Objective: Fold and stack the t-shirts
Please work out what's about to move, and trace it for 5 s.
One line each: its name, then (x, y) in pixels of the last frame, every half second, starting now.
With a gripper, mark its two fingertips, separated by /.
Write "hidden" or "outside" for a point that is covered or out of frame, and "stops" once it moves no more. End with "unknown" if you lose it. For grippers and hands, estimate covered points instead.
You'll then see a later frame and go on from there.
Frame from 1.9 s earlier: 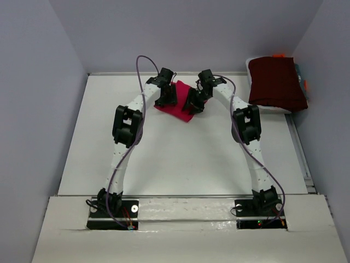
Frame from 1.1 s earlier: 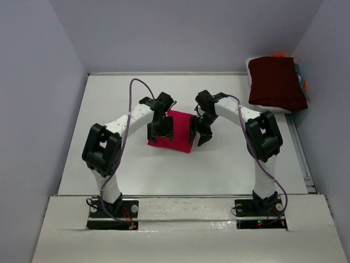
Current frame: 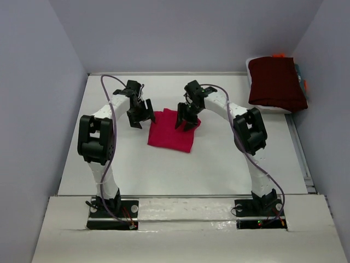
red t-shirt: (173, 130) (173, 130) (173, 130) (174, 130) (174, 131) (176, 132) (167, 122) (146, 105) (125, 93) (111, 89) (100, 86)
robot's left gripper: (142, 127)/(155, 122) (139, 126)/(151, 121) (147, 130)/(156, 122) (145, 131)/(155, 124) (162, 137)/(170, 129) (168, 138)/(168, 138) (164, 131)/(164, 131) (134, 106)/(134, 106) (114, 97)/(114, 97) (102, 94)/(102, 94) (90, 90)/(90, 90)
robot's right gripper: (175, 128)/(183, 130) (175, 128)/(183, 130) (174, 129)/(182, 131) (174, 129)/(182, 131) (174, 129)/(181, 131) (173, 129)/(181, 131) (174, 122)/(188, 125) (184, 111)/(200, 113) (189, 121)/(204, 122) (190, 122)/(206, 123) (190, 125)/(206, 125)

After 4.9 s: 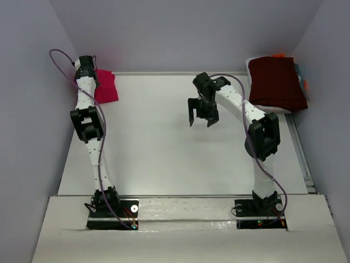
red t-shirt: (101, 87) (97, 82) (106, 80) (101, 83) (93, 85) stops
robot's left gripper: (92, 91)/(92, 90) (88, 85)/(88, 85) (101, 83)/(102, 83) (92, 88)/(92, 88) (81, 91)/(87, 89) (89, 89)/(101, 85) (79, 69)/(93, 64) (95, 82)/(102, 79) (99, 82)/(99, 82) (102, 93)/(102, 93) (103, 99)/(103, 99)
robot's right gripper: (191, 126)/(207, 126) (188, 123)/(204, 124) (188, 124)/(203, 125) (186, 125)/(202, 125) (186, 125)/(201, 126) (188, 132)/(203, 133) (186, 134)/(200, 135) (184, 136)/(198, 137) (184, 137)/(197, 139) stops

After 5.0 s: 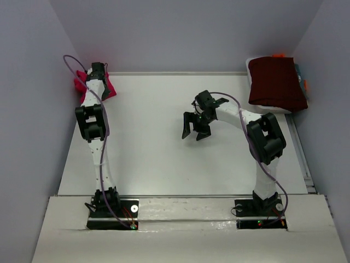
red t-shirt: (95, 87) (95, 87) (95, 87) (95, 87) (95, 87) (96, 88) (97, 90) (99, 93) (99, 95) stops
robot's left gripper: (103, 99)/(103, 99) (106, 102)/(106, 102) (105, 88)/(105, 88) (99, 83)/(110, 78) (99, 93)/(109, 87) (101, 95)/(111, 90) (104, 96)/(115, 92) (107, 99)/(117, 95) (104, 102)/(114, 98) (104, 103)/(114, 99) (106, 103)/(117, 100)
robot's right gripper: (183, 138)/(196, 140) (183, 140)/(197, 142) (184, 142)/(197, 144) (186, 144)/(200, 145) stops

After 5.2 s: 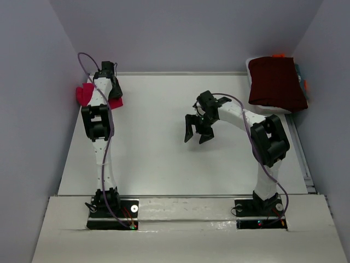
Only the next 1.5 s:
robot's left gripper: (107, 103)/(118, 100) (105, 103)/(118, 99) (133, 84)/(149, 81) (156, 122)/(172, 122)
robot's right gripper: (185, 142)/(199, 143) (186, 138)/(200, 139) (186, 123)/(202, 124) (192, 127)/(209, 129)

